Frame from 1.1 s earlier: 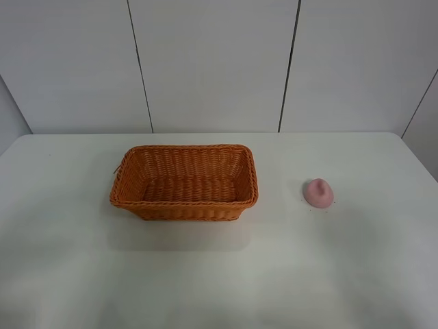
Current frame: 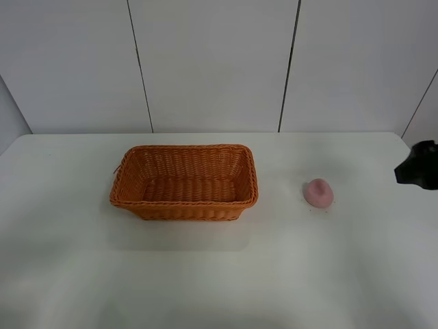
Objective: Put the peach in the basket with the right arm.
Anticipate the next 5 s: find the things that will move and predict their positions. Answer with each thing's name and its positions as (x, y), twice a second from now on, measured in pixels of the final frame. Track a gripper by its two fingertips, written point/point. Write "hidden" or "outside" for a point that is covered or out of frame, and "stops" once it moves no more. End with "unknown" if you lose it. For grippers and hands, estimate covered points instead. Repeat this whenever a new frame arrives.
pink peach: (319, 193) (319, 193) (319, 193) (319, 193) (319, 193) (320, 178) (322, 149) (313, 117) (252, 131) (230, 151) (209, 172)
black robot gripper: (398, 182)/(437, 180) (345, 165)/(395, 162) (318, 161)/(361, 158) (308, 172)/(349, 168) (303, 191)/(343, 187) (310, 182)/(335, 176) (321, 154)/(328, 145) (312, 121)/(319, 112) (251, 134)/(259, 125) (222, 157)/(242, 145) (193, 179)/(224, 165)

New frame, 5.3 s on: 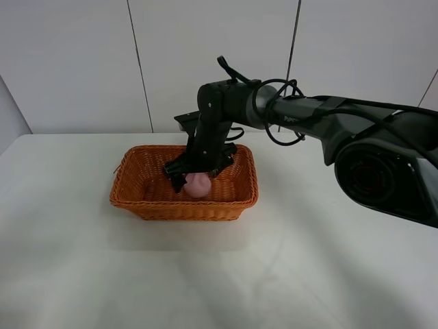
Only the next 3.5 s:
black robot gripper: (177, 192)/(214, 176) (173, 143)/(214, 127) (224, 120)/(265, 109) (296, 109)/(336, 104) (315, 111)/(359, 108) (339, 131)/(382, 131) (392, 225)/(418, 225) (422, 278)/(437, 278)

